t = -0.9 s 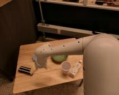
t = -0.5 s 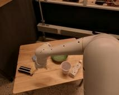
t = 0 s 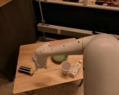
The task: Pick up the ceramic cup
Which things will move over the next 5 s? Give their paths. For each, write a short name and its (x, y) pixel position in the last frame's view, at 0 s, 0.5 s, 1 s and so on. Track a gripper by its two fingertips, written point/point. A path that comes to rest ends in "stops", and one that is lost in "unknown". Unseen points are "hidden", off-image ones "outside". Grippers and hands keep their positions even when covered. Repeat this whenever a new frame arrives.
robot's right gripper: (32, 73)/(45, 68) (32, 73)/(45, 68) (32, 73)/(45, 68) (32, 73)/(45, 68) (34, 70)/(47, 65) (43, 60)/(58, 56) (56, 61)/(71, 59) (56, 61)/(71, 59) (61, 59)/(74, 57) (65, 59)/(77, 57) (67, 61)/(79, 59)

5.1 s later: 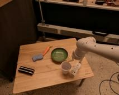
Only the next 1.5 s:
translucent plastic cup: (66, 68) (66, 68) (66, 68) (63, 68)
robot's right gripper: (67, 62)/(79, 60) (68, 65)/(75, 64) (66, 67)/(73, 66) (64, 68)/(65, 68)

